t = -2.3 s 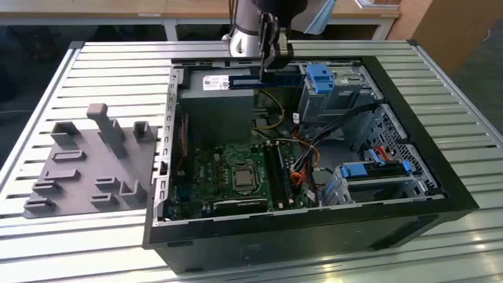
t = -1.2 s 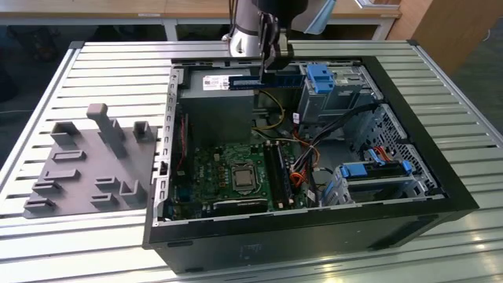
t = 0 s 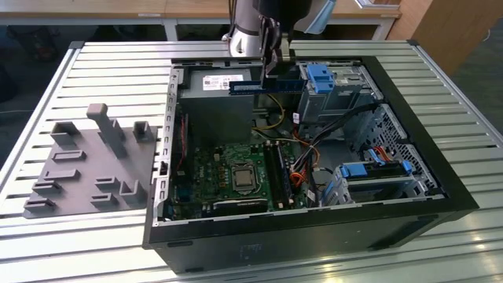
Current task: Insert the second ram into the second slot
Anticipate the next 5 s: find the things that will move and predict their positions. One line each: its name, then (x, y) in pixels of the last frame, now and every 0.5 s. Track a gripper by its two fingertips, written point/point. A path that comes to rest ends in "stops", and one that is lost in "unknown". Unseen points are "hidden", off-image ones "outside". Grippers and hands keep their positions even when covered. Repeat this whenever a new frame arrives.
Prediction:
blue RAM stick: (268, 87) (268, 88) (269, 90) (269, 90) (269, 91) (269, 92) (270, 93) (270, 96) (271, 99) (271, 102) (272, 105)
gripper: (268, 84)/(268, 86) (268, 85)/(269, 86) (269, 87)/(269, 89) (269, 88)/(269, 89) (269, 88)/(269, 90) (269, 89)/(270, 91) (270, 91)/(270, 92) (270, 93)/(271, 95) (271, 96)/(271, 98) (272, 100)/(272, 101) (272, 102)/(273, 104)

